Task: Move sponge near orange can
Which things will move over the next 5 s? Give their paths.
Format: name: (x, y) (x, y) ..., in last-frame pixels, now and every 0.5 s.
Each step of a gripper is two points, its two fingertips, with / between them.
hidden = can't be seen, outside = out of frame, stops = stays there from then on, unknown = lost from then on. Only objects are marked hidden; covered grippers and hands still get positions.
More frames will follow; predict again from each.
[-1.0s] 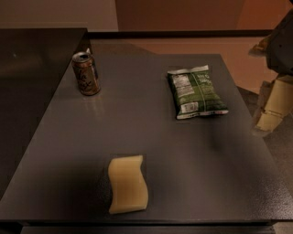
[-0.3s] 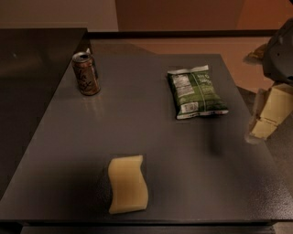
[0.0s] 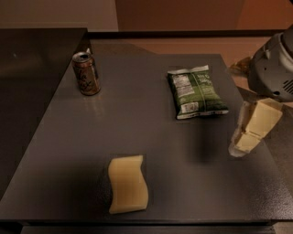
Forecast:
yellow sponge: (128, 184) (128, 184) (128, 184) (128, 184) (128, 184) (128, 180) (128, 169) (129, 151) (131, 120) (128, 104) (120, 95)
robot gripper: (235, 154)/(228, 70) (202, 172)/(192, 86) (171, 190)/(159, 102) (154, 208)/(139, 120) (147, 212)/(130, 133) (141, 206)/(127, 141) (139, 188)/(129, 138) (137, 166)/(131, 129) (138, 135)/(135, 105) (133, 118)/(132, 93) (125, 108)/(127, 85)

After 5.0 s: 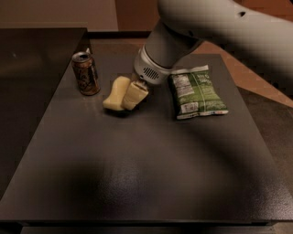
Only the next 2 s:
yellow sponge: (120, 95) (113, 91) (107, 88) (109, 92) (113, 101)
robot gripper: (125, 108)/(127, 85) (118, 103)/(120, 82) (111, 100)/(113, 80) (111, 104)/(114, 79) (106, 113)/(113, 77)

